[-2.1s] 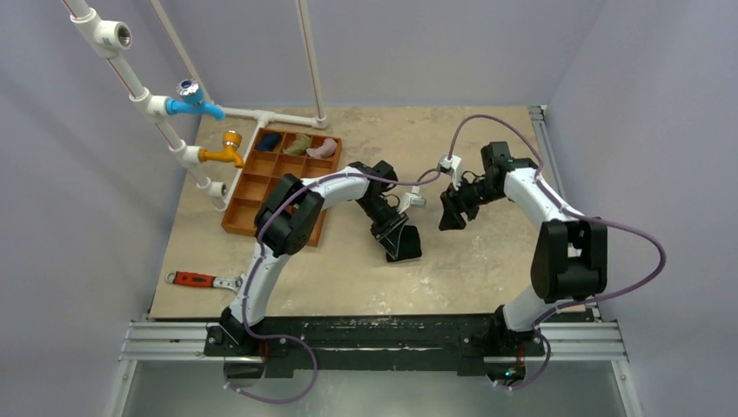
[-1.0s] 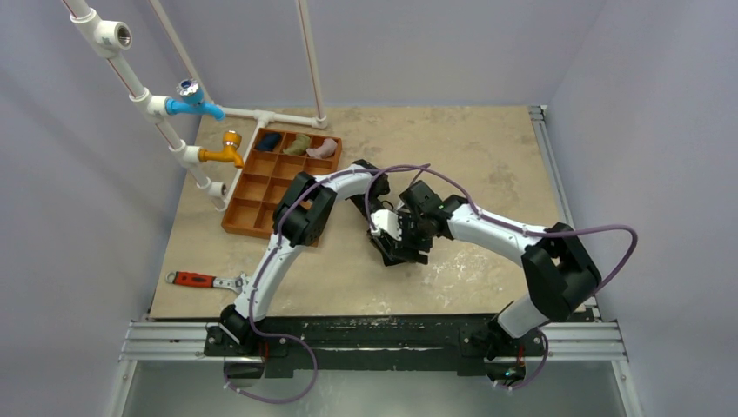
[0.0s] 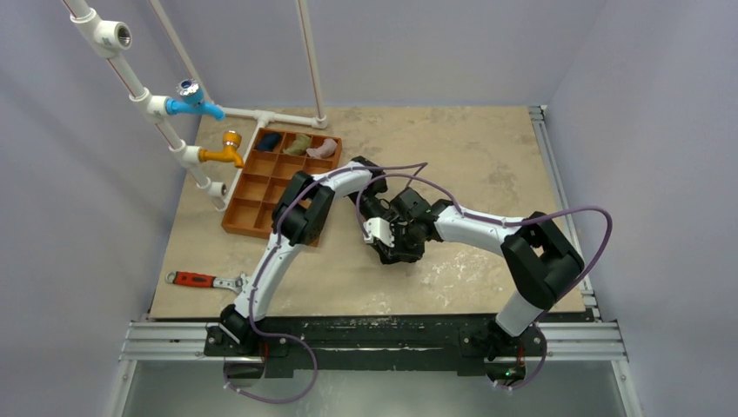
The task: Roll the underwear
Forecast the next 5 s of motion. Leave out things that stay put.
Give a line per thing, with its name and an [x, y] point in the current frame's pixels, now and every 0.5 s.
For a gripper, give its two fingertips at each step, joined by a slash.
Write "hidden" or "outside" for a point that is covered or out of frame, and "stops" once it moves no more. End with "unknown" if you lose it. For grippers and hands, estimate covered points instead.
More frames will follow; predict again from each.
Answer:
black underwear: [398, 249] [396, 252] [395, 250] [396, 247] [396, 247] [396, 247] [395, 248] [401, 244] [406, 241] stops
robot's left gripper: [389, 259]/[392, 258] [373, 239]/[378, 239] [350, 221]/[355, 224] [354, 240]/[357, 250] [385, 233]/[387, 253] [390, 240]/[392, 261] [390, 252]/[390, 254] [398, 248]/[398, 253] [400, 245]/[401, 251] [402, 239]/[403, 243] [400, 245]/[402, 246]
robot's right gripper: [402, 260]/[402, 256] [401, 262]/[401, 258] [401, 260]/[401, 256] [400, 256]/[401, 256] [399, 258]/[399, 258] [399, 258]/[399, 258] [399, 258]/[400, 258] [408, 250]/[411, 249] [425, 239]/[427, 237] [447, 232]/[451, 225] [426, 240]/[432, 224]

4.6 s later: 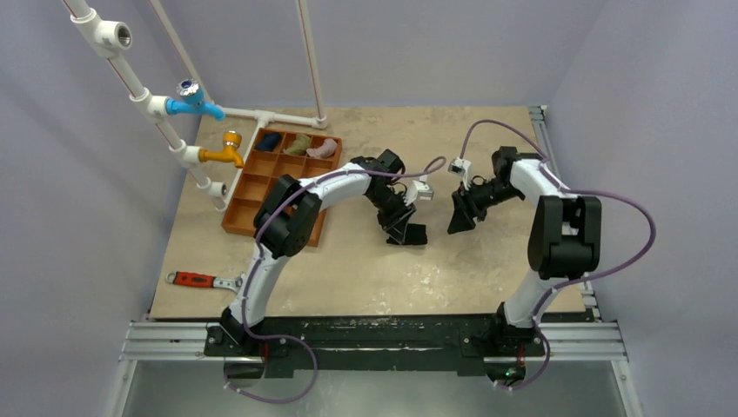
black underwear: [407, 235] [404, 238] [401, 241] [401, 245] [400, 246] [397, 247] [401, 244] [407, 239] [411, 232] [416, 221] [428, 210]
orange compartment tray: [284, 185] [284, 185] [284, 185] [284, 185] [284, 185] [284, 185] [284, 185] [284, 185] [284, 185] [286, 187] [311, 199]
navy rolled garment: [269, 142] [269, 142] [269, 142] [269, 142] [269, 142] [269, 142] hidden hidden hidden [271, 143] [300, 151]
robot's left gripper: [402, 238]/[403, 242] [400, 246]/[402, 247] [399, 249]/[401, 249] [399, 251]/[400, 251] [398, 254]/[400, 254] [399, 256]/[401, 255] [396, 253]/[401, 250] [381, 229]/[388, 230] [325, 199]/[340, 210] [318, 205]/[328, 212] [350, 230]/[356, 235]
robot's right gripper: [446, 232]/[451, 224] [423, 239]/[428, 222] [407, 249]/[411, 231] [407, 255]/[408, 235] [406, 257]/[407, 238] [405, 255]/[406, 246] [405, 254]/[405, 249] [409, 257]/[409, 252] [421, 236]/[423, 232] [423, 233]/[425, 229] [439, 220]/[441, 216]

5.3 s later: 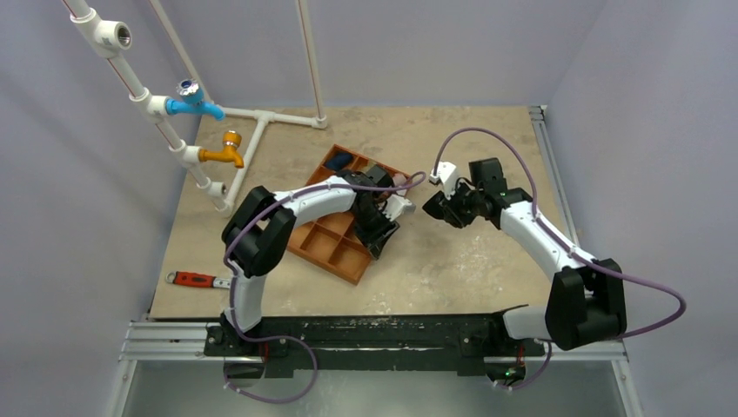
black underwear: [436, 206] [423, 200] [411, 193] [395, 199] [388, 206] stops
robot's left gripper: [374, 253]/[379, 259] [385, 256]/[395, 266] [351, 206]/[364, 215] [309, 196]/[326, 201] [308, 199]/[325, 203] stops
robot's right gripper: [446, 217]/[449, 213] [458, 216]/[461, 212] [436, 198]/[439, 193] [404, 200]/[405, 195] [397, 206]/[397, 201] [398, 211]/[397, 206] [396, 211]/[395, 206] [391, 215]/[390, 210] [388, 220]/[386, 216] [390, 219]/[388, 214] [388, 223]/[384, 207]

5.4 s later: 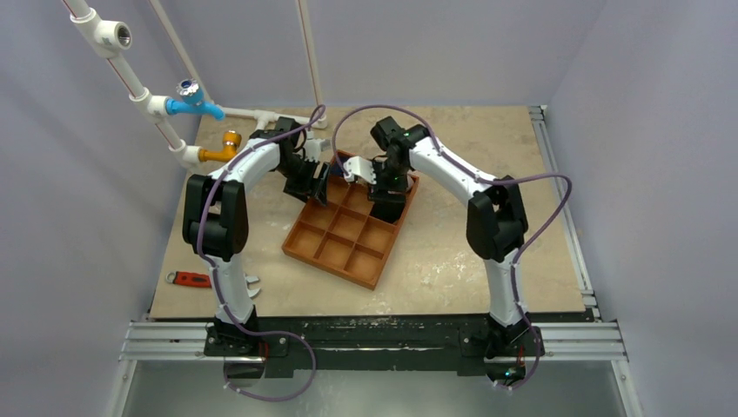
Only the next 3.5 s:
robot's left gripper: [310, 202]/[326, 205] [310, 202]/[326, 205] [310, 202]/[326, 205] [310, 202]/[326, 205] [307, 194]/[324, 197] [287, 177]/[312, 185] [268, 183]/[298, 198] [246, 198]/[280, 216]
robot's right gripper: [391, 205]/[389, 187] [393, 195]/[393, 184] [394, 211]/[394, 204] [394, 210]/[395, 199] [422, 169]/[432, 154] [455, 162]/[486, 145] [474, 174]/[511, 164] [478, 194]/[515, 185]

